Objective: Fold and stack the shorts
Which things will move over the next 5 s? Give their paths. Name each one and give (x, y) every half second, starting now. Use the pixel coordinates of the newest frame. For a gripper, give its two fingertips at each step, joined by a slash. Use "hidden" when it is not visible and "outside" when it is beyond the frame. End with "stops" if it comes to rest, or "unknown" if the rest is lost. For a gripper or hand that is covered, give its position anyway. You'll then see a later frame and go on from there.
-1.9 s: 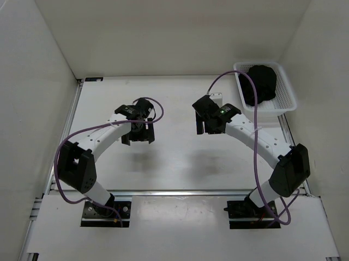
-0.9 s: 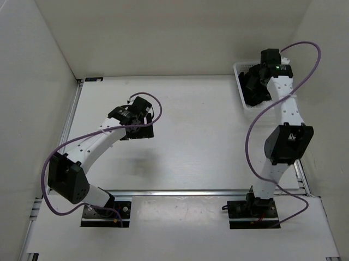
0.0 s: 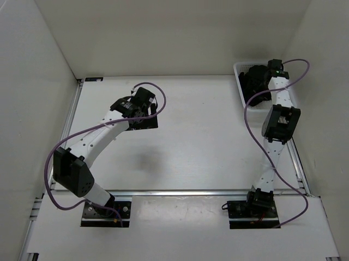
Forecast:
black shorts: (257, 84) (256, 79) (208, 116) (203, 132) (205, 132) (205, 132) (192, 123) (156, 104) (160, 133) (161, 139) (161, 139)
robot's left gripper: (134, 129)/(152, 127) (129, 129)/(147, 125) (110, 110)/(129, 102) (140, 125)/(155, 122) (176, 134)/(193, 134) (191, 138)/(191, 138) (176, 120)/(176, 120) (132, 84)/(132, 84) (152, 140)/(168, 136) (125, 154)/(135, 148) (110, 164)/(120, 149)
robot's right gripper: (257, 97)/(257, 97) (254, 52)/(254, 52) (211, 92)/(215, 92) (221, 129)/(223, 130) (210, 162)/(227, 170) (214, 154)/(225, 164) (208, 135)/(208, 135) (190, 81)/(191, 81) (213, 103)/(228, 108) (201, 164)/(215, 170) (182, 153)/(196, 158)

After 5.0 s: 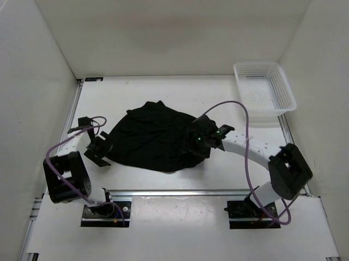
black shorts: (161, 139) (161, 135) (170, 111) (177, 134) (178, 136) (179, 136) (174, 114) (172, 99) (170, 107) (165, 74) (164, 102)
robot's left gripper: (111, 164)/(121, 149) (116, 149)/(116, 149) (114, 112)/(114, 112) (121, 151)/(127, 143) (128, 159)/(140, 148) (135, 157)/(135, 157) (123, 99)/(123, 99) (94, 70)/(94, 70) (86, 62)/(86, 62) (87, 41)/(87, 41) (98, 89)/(98, 89)
robot's right gripper: (180, 153)/(195, 157) (185, 150)/(185, 150) (210, 96)/(210, 96) (227, 164)/(234, 167) (218, 166)/(230, 178) (220, 168)/(221, 168) (226, 104)/(226, 104) (235, 86)/(236, 86) (239, 80)/(240, 80) (223, 48)/(224, 48) (222, 96)/(223, 97)

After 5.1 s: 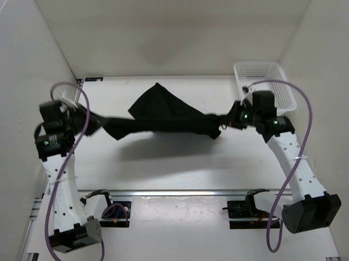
black shorts: (164, 114) (177, 144) (177, 144) (177, 144) (176, 137) (173, 129) (173, 129) (173, 127) (171, 123) stops
robot's left gripper: (108, 118)/(108, 118) (99, 132)/(106, 123) (126, 115)/(139, 108) (130, 122)/(138, 119) (125, 120)/(125, 120) (117, 120)/(127, 115) (121, 151)/(129, 146) (127, 128)/(127, 128) (114, 130)/(127, 124) (126, 131)/(136, 127) (132, 128)/(132, 128)
robot's right gripper: (221, 122)/(222, 122) (226, 145)/(235, 148) (217, 132)/(230, 136) (215, 131)/(221, 133) (215, 111)/(216, 111) (204, 105)/(220, 108) (215, 148)/(232, 154) (211, 149)/(224, 156) (211, 148)/(222, 154) stops

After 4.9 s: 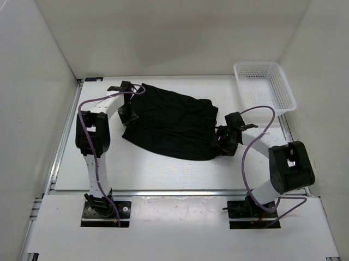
black shorts: (171, 123) (171, 125) (171, 125) (171, 125) (172, 126) (170, 132) stops
robot's left gripper: (133, 128)/(133, 128) (126, 133)/(126, 133) (136, 136)/(142, 134) (138, 135)/(138, 135) (133, 143)/(133, 143) (128, 170)/(139, 165) (131, 181)/(141, 175) (136, 169)/(136, 169) (124, 177)/(139, 168) (132, 177)/(134, 175) (131, 163)/(131, 163)
robot's right gripper: (211, 147)/(222, 154) (214, 150)/(225, 156) (213, 152)/(229, 159) (214, 152)/(229, 159) (214, 153)/(230, 160) (217, 158)/(234, 166) (216, 157)/(230, 165) (222, 159)/(222, 159) (220, 165)/(234, 174) (219, 165)/(229, 172) (215, 158)/(228, 167)

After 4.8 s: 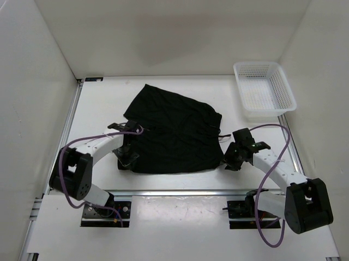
black shorts: (171, 134) (171, 133) (169, 122) (169, 113) (170, 107) (171, 107) (172, 108) (171, 107) (171, 121) (171, 140) (170, 150)
robot's left gripper: (131, 169)/(131, 169) (131, 163)/(131, 163) (130, 134)/(130, 134) (128, 87)/(128, 87) (138, 78)/(140, 76) (122, 88)/(134, 80) (121, 119)/(133, 111) (128, 116)/(128, 116) (119, 119)/(119, 119) (115, 160)/(122, 155) (130, 131)/(134, 129)
robot's right gripper: (220, 163)/(225, 167) (214, 158)/(221, 163) (219, 157)/(219, 157) (218, 121)/(218, 121) (217, 105)/(217, 105) (213, 109)/(227, 117) (209, 118)/(223, 126) (212, 121)/(213, 122) (214, 127)/(215, 127) (218, 156)/(233, 163) (224, 138)/(235, 142)

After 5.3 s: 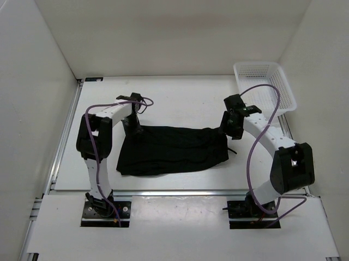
black shorts: (170, 150) (171, 150) (169, 148) (167, 145) (168, 143) (168, 142) (168, 142) (168, 142) (173, 142) (176, 141) (176, 140)
robot's left gripper: (132, 142)/(137, 141) (134, 137)/(134, 137) (129, 125)/(129, 125) (131, 117)/(131, 117) (126, 119)/(131, 116) (113, 129)/(127, 124) (109, 141)/(121, 135) (110, 142)/(122, 136) (111, 145)/(123, 139) (114, 146)/(126, 139) (121, 147)/(132, 141)
robot's right gripper: (222, 135)/(232, 138) (225, 136)/(225, 136) (224, 125)/(237, 128) (212, 131)/(212, 131) (214, 129)/(214, 129) (215, 118)/(232, 124) (217, 146)/(232, 155) (211, 146)/(220, 156) (220, 148)/(220, 148) (230, 136)/(232, 137) (206, 126)/(208, 126)

